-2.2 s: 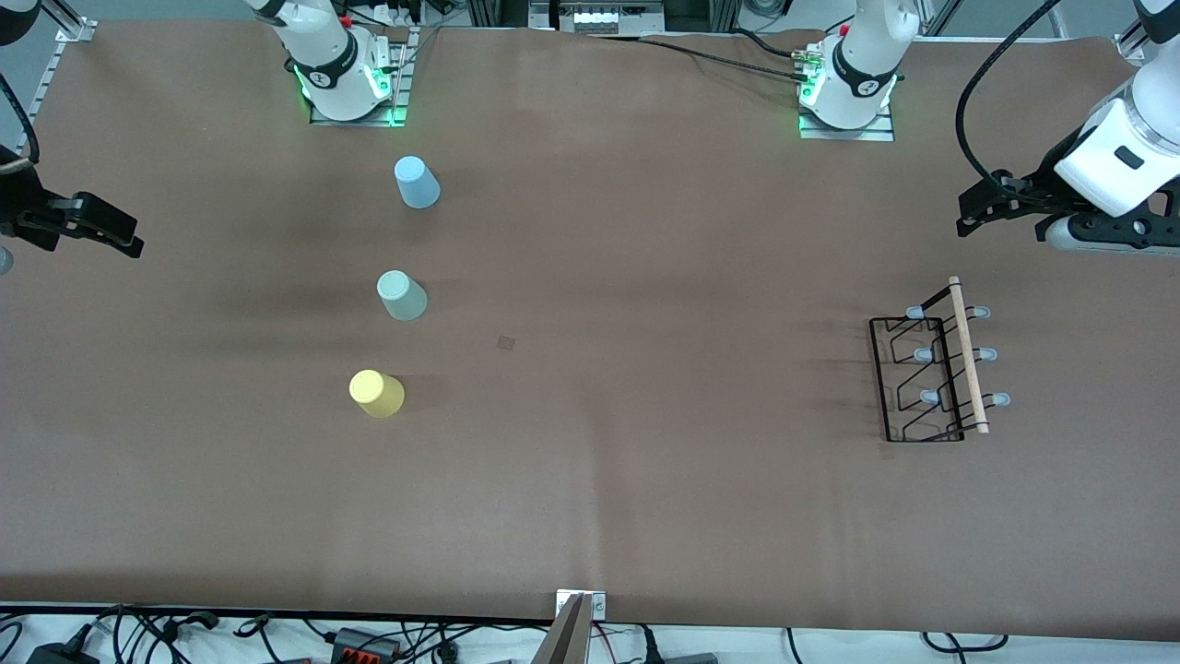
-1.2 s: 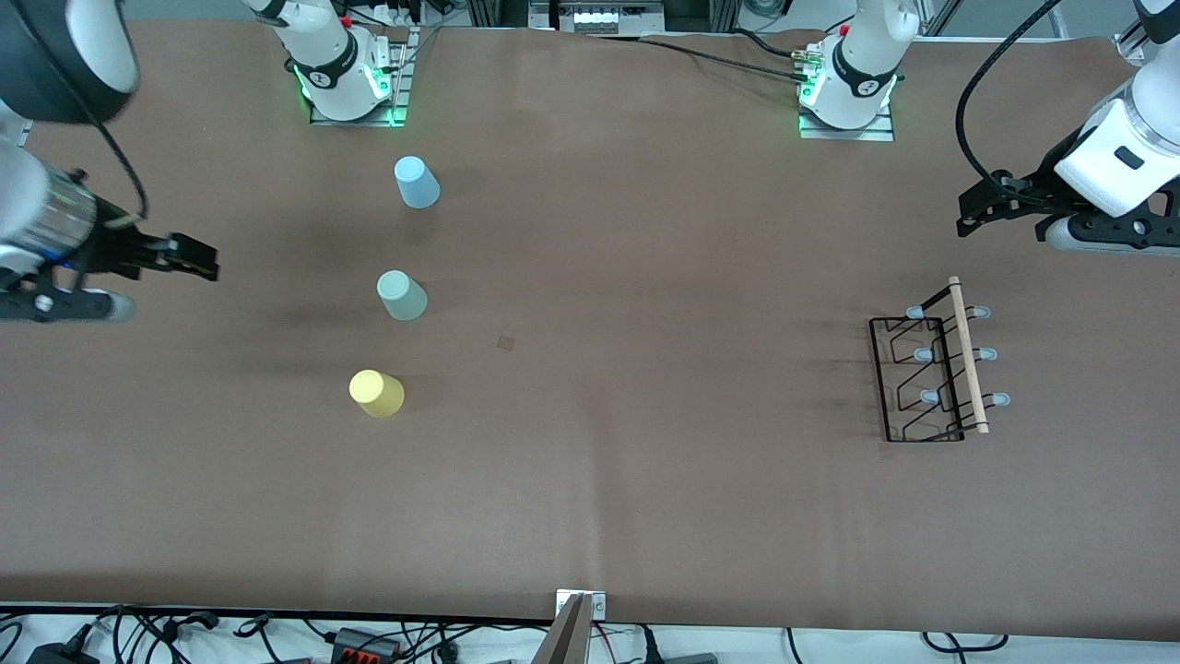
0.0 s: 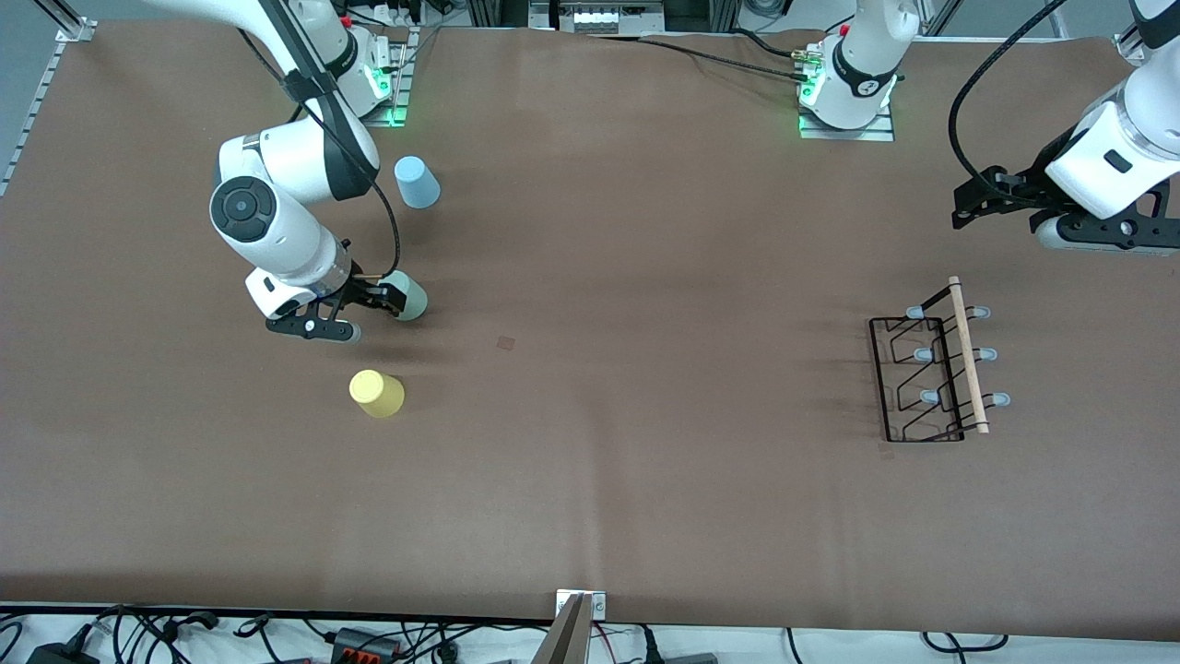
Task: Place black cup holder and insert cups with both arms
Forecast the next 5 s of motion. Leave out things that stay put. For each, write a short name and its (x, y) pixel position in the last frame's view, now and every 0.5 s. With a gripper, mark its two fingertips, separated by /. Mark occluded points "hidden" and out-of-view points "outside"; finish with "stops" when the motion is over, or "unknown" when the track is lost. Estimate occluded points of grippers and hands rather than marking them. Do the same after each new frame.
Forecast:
black wire cup holder with wooden handle: (935, 367) (935, 367) (935, 367) (935, 367) (935, 367) (935, 367) (935, 367) (933, 367) (914, 359) (863, 344) (742, 326)
robot's left gripper: (956, 222)/(1028, 227) (955, 226)/(1026, 230) (955, 226)/(1026, 230) (955, 246)/(1023, 248) (969, 317)/(1035, 318) (949, 355)/(1008, 357) (941, 363)/(988, 365) (954, 366)/(964, 367) (962, 358)/(973, 359) (878, 343)/(889, 344) (747, 317)/(757, 317)
robot's right gripper: (343, 305)/(393, 312) (351, 302)/(401, 308) (353, 302)/(402, 308) (353, 302)/(402, 308) (352, 302)/(401, 308) (352, 302)/(401, 308) (353, 302)/(402, 308) (358, 300)/(407, 306) (368, 301)/(414, 308) (372, 292)/(418, 298) (374, 288)/(420, 294)

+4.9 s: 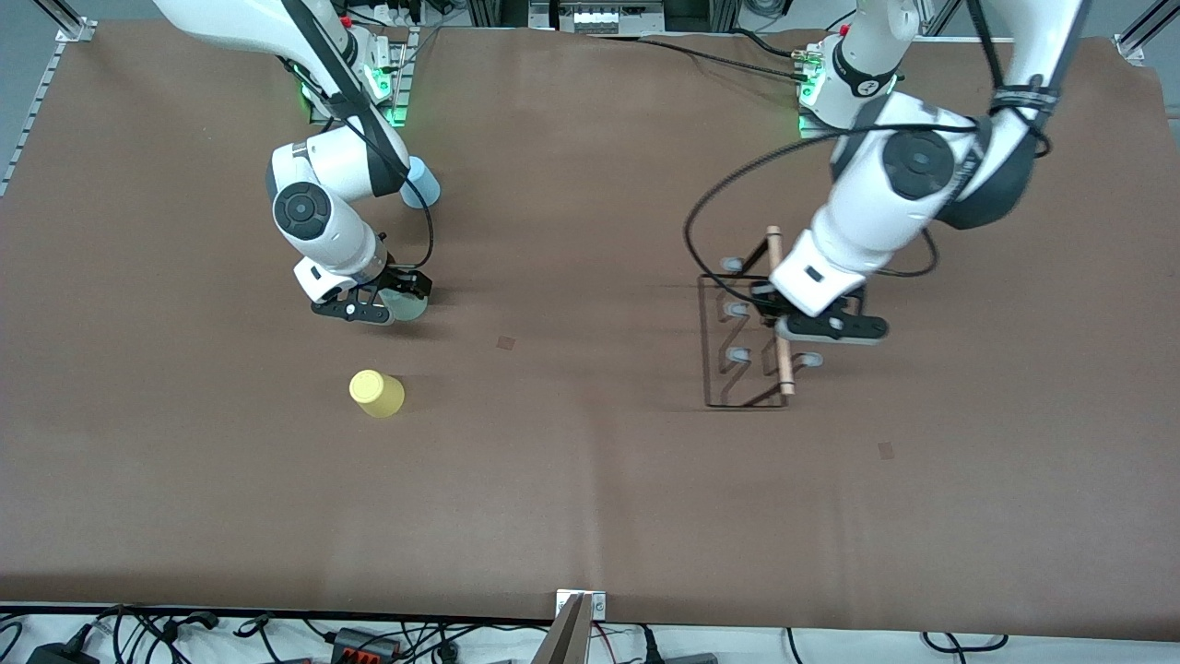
black wire cup holder with wooden handle: (756, 326) (693, 323) (643, 321) (636, 321) stops
pale green cup: (402, 295) (402, 295) (402, 296) (383, 287) (345, 266) (408, 258) (532, 254) (579, 250) (589, 257) (598, 265) (601, 278)
robot's left gripper: (765, 321)/(776, 322) (681, 303)/(690, 303) (634, 300)/(644, 300) (626, 304)/(639, 304) (648, 325)/(700, 322) (752, 299)/(821, 301) (871, 258)/(947, 257) (896, 260)/(970, 261) stops
robot's right gripper: (373, 289)/(419, 295) (376, 287)/(422, 293) (383, 287)/(417, 292) (377, 288)/(410, 292) (315, 251)/(354, 255) (404, 235)/(440, 248) (524, 231)/(555, 250) (567, 230)/(598, 247) (576, 232)/(606, 249) (577, 234)/(618, 255) (485, 262)/(533, 282)

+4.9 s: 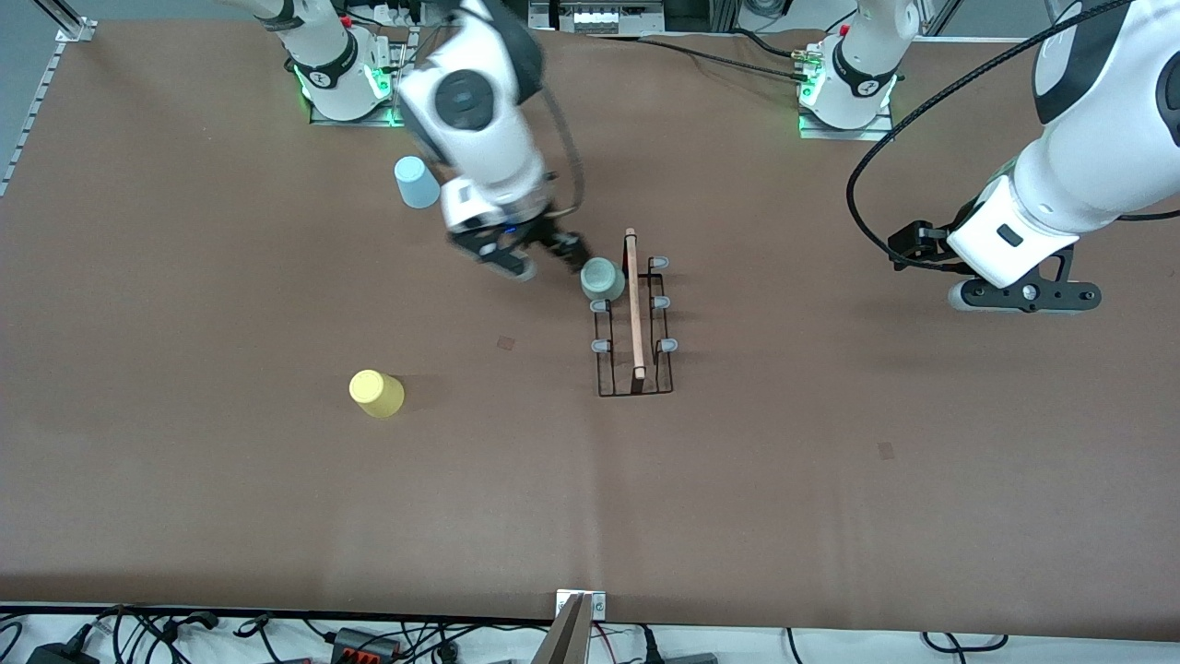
yellow cup: (376, 393) (376, 393) (376, 393) (376, 393) (376, 394) (379, 390) (398, 365) (520, 334) (577, 333) (598, 339) (602, 346)
robot's right gripper: (527, 248)/(573, 270) (353, 316)/(406, 323) (331, 369)/(383, 368) (339, 382)/(390, 380) (343, 390)/(393, 388) (347, 396)/(382, 394) (373, 356)/(410, 361) (500, 315)/(533, 331) (568, 323)/(601, 338) (574, 328)/(606, 344) (556, 330)/(602, 354)

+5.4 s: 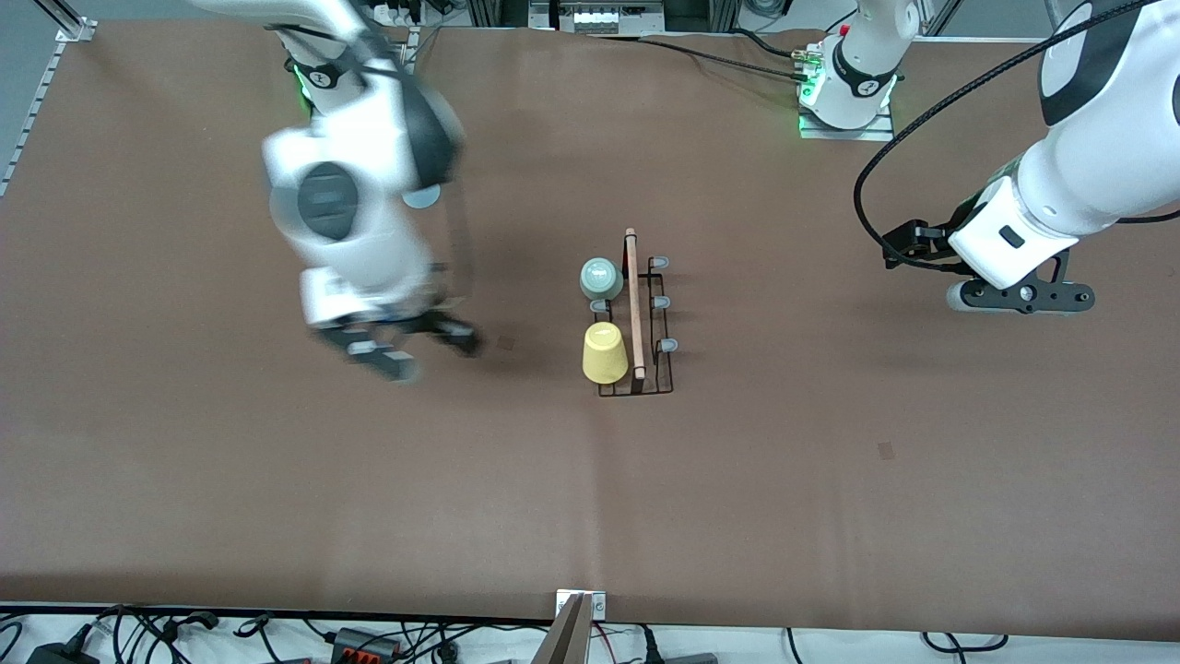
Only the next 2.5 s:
robot's left gripper: (889, 261)/(959, 264) (889, 261)/(960, 264) (911, 262)/(982, 271) (978, 227)/(1056, 243) (971, 210)/(1047, 220) (974, 211)/(1050, 222)
robot's right gripper: (413, 323)/(464, 351) (116, 288)/(184, 299) outside/(60, 234) (26, 230)/(107, 240) (17, 226)/(99, 234) (46, 229)/(123, 234)

